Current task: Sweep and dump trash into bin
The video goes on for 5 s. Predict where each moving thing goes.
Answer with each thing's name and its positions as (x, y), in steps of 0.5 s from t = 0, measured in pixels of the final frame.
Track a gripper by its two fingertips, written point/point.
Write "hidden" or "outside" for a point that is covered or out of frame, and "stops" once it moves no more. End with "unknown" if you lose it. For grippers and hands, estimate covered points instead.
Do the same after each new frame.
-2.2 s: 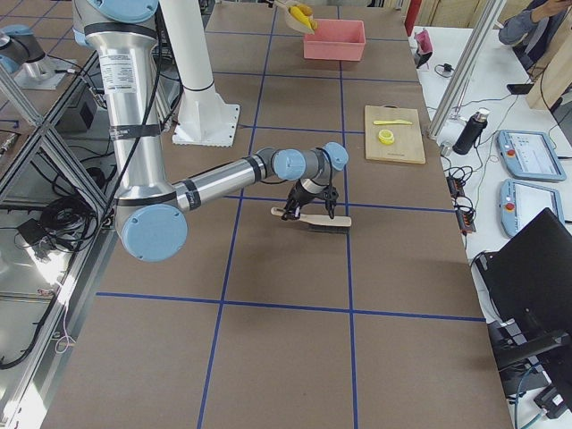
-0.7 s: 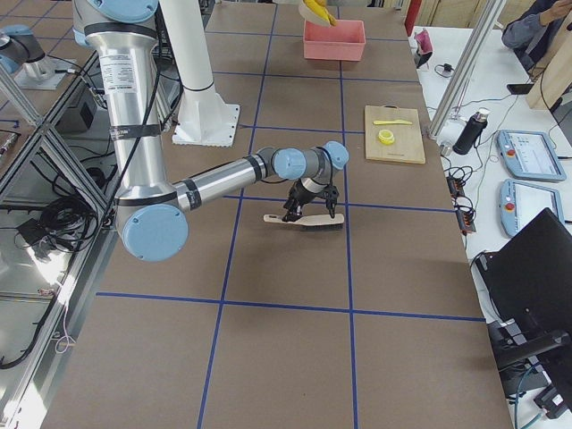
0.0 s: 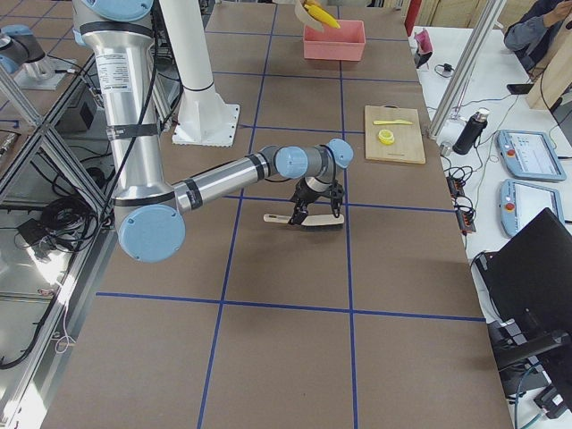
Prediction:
beige dustpan: (309, 11) (309, 9) (308, 8) (309, 6) (316, 4) (331, 4) (347, 3) (342, 13) (331, 28) (320, 41) (313, 55)
yellow toy corn cob: (323, 16) (339, 29) (353, 40) stops
brown toy potato: (314, 4) (330, 21) (344, 36) (345, 38) (345, 38) (345, 38) (345, 38) hidden hidden hidden hidden
robot's left gripper: outside outside outside outside outside outside outside outside (300, 18)/(300, 18) (296, 34)/(296, 34) (299, 49)/(299, 49)
robot's right gripper: (292, 202)/(290, 223) (311, 213)/(311, 236) (318, 237)/(320, 263) (301, 266)/(301, 296) (285, 281)/(284, 312) (284, 283)/(283, 314) (288, 280)/(287, 312) stops

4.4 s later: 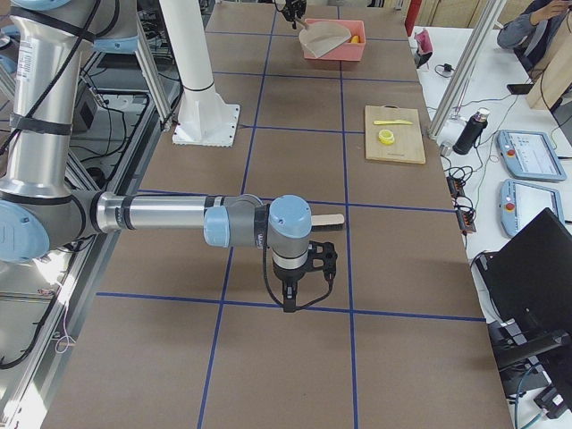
beige dustpan: (323, 38) (315, 51) (308, 64) (302, 75) (303, 80) stops
robot's left gripper: (297, 29)/(297, 29) (297, 46)/(297, 46) (301, 53)/(301, 53) (302, 60)/(302, 60) (303, 64)/(302, 64) (310, 62)/(294, 61) (315, 52)/(298, 52) (330, 30)/(317, 36) outside/(327, 6) outside outside

